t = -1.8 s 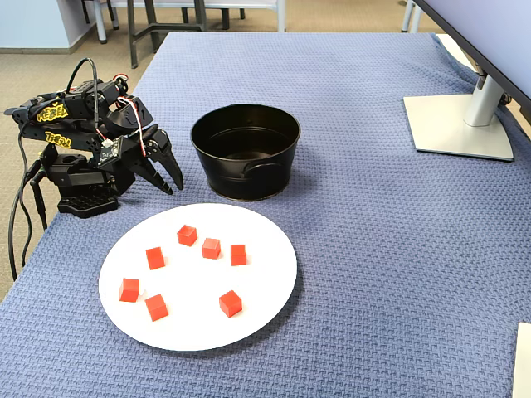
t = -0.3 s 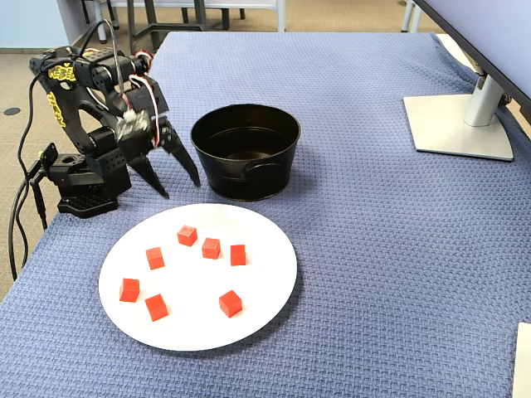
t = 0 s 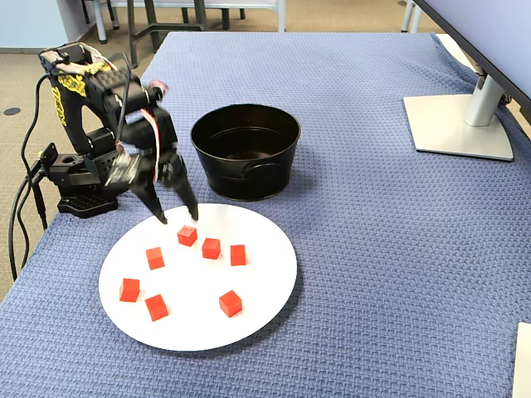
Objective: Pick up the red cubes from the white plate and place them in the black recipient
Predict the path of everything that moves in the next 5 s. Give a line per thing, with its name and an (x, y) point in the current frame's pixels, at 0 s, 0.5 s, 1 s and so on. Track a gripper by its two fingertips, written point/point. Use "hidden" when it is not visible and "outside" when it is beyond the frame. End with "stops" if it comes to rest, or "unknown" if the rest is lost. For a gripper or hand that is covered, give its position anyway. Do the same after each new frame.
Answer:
red cube: (187, 235) (187, 235) (187, 235) (185, 233) (194, 200) (219, 120) hidden hidden hidden hidden hidden
gripper: (170, 227)/(186, 225) (169, 232)/(180, 236) (173, 232)/(192, 240) (177, 234)/(184, 237) (179, 211)/(182, 211) (213, 122)/(216, 122) (231, 125)/(262, 114) (210, 190)/(250, 189) (194, 236)/(220, 238) (196, 247)/(221, 249) (197, 252)/(201, 252)

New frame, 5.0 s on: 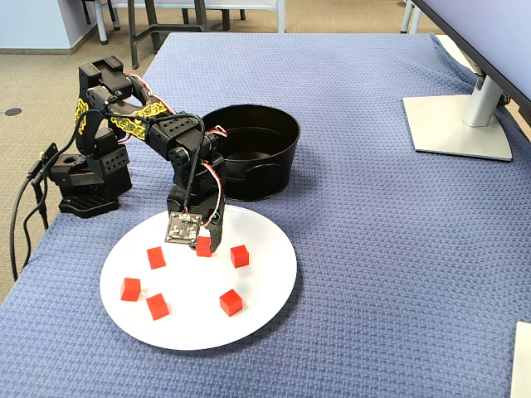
red cube: (203, 246) (208, 169) (224, 145) (246, 151) stops
gripper: (197, 252)/(201, 252) (195, 197)/(198, 196) (226, 122)/(229, 121) (226, 138)/(262, 121) (212, 228)/(252, 226) (223, 248)/(260, 242) (228, 262)/(263, 251) (229, 269)/(260, 259) (232, 269)/(232, 269) (223, 260)/(254, 252) (216, 265)/(246, 258)

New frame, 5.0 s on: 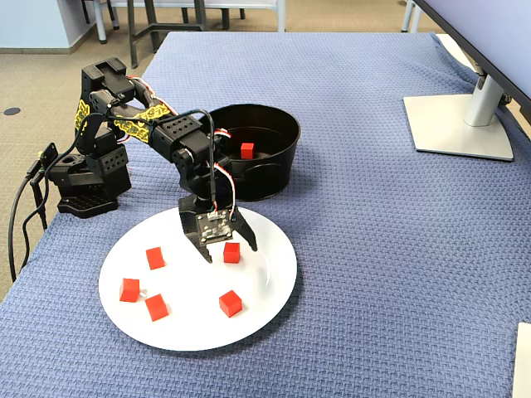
red cube: (231, 253) (231, 253) (231, 253) (231, 253) (229, 253) (226, 250) (230, 162) (230, 149) (229, 163) stops
gripper: (216, 265)/(246, 258) (220, 263)/(243, 259) (226, 250)/(247, 246) (223, 253)/(244, 250) (223, 255)/(232, 254) (223, 253)/(226, 252) (214, 163)/(217, 162) (230, 137)/(239, 132) (221, 175)/(261, 161) (186, 271)/(230, 260) (197, 308)/(236, 288)

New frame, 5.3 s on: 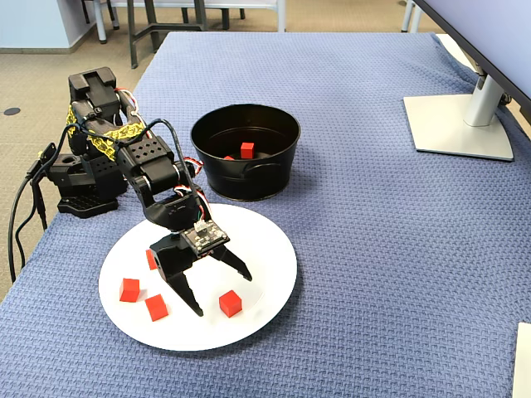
red cube: (231, 303) (231, 303) (227, 295) (214, 244) (217, 152) (229, 151) (231, 155) stops
gripper: (205, 317)/(243, 296) (220, 319)/(252, 298) (224, 320)/(229, 317) (204, 259)/(208, 257) (213, 148)/(216, 147) (222, 133)/(249, 117) (195, 195)/(235, 174) (184, 271)/(221, 250) (178, 261)/(213, 240) (150, 271)/(189, 254) (143, 281)/(181, 265)

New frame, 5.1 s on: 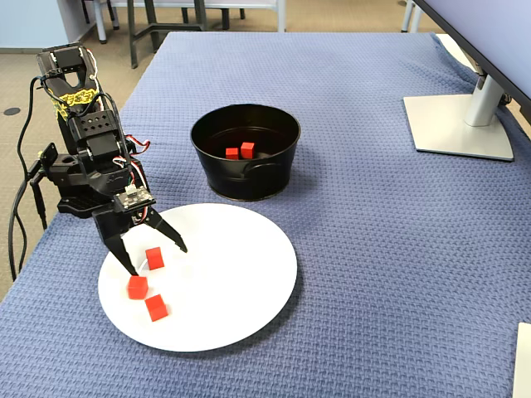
red cube: (155, 258) (155, 258) (153, 258) (150, 260) (179, 199) (199, 184) (219, 170) (230, 161) stops
gripper: (142, 281)/(179, 266) (143, 277)/(175, 264) (144, 274)/(158, 268) (147, 270)/(151, 269) (175, 213)/(179, 211) (241, 137)/(244, 135) (232, 140)/(268, 116) (158, 249)/(205, 229) (139, 296)/(184, 279) (138, 297)/(179, 281) (129, 298)/(169, 284)

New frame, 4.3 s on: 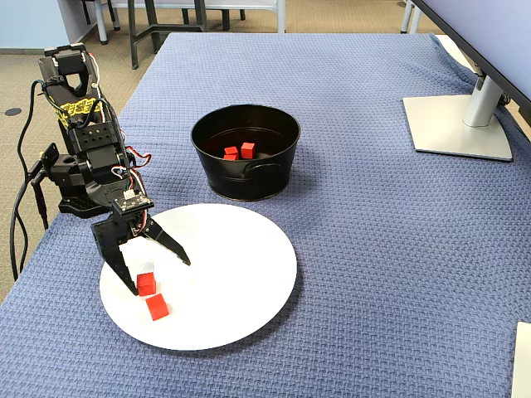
red cube: (145, 284) (145, 284) (145, 284) (145, 285) (144, 285) (151, 245) (216, 140) (244, 150) (260, 157) stops
gripper: (140, 297)/(181, 281) (130, 297)/(172, 282) (129, 298)/(166, 285) (137, 298)/(169, 286) (140, 298)/(143, 296) (147, 262)/(151, 261) (218, 150)/(221, 148) (241, 116)/(252, 109) (212, 186)/(242, 167) (152, 270)/(186, 256) (131, 308)/(167, 295)

